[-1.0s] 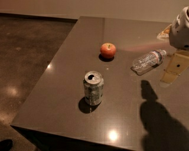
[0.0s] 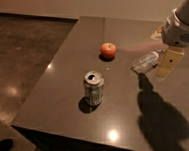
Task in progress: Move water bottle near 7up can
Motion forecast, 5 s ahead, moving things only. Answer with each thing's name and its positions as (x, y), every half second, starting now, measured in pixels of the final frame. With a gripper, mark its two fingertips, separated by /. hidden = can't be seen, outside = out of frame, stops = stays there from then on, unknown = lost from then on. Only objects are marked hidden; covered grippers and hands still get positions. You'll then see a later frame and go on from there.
clear plastic water bottle: (149, 61) (149, 61) (149, 61) (149, 61) (149, 61) (148, 61) (148, 60) (148, 61) (146, 66) (142, 72) (138, 77)
robot gripper: (152, 37)/(159, 80) (150, 40)/(160, 78) (148, 42)/(164, 76) (145, 44)/(161, 75) (141, 46)/(158, 74) (139, 49)/(155, 71) (141, 53)/(149, 66) (141, 53)/(147, 67) (140, 57)/(145, 71) (133, 63)/(141, 78) (128, 68)/(136, 84)

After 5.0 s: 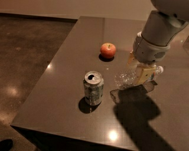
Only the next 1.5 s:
clear plastic water bottle: (138, 77) (133, 80) (130, 83) (130, 85)
robot gripper: (128, 68)/(136, 84) (124, 71)/(131, 88) (120, 73)/(127, 90) (119, 76)/(126, 93)

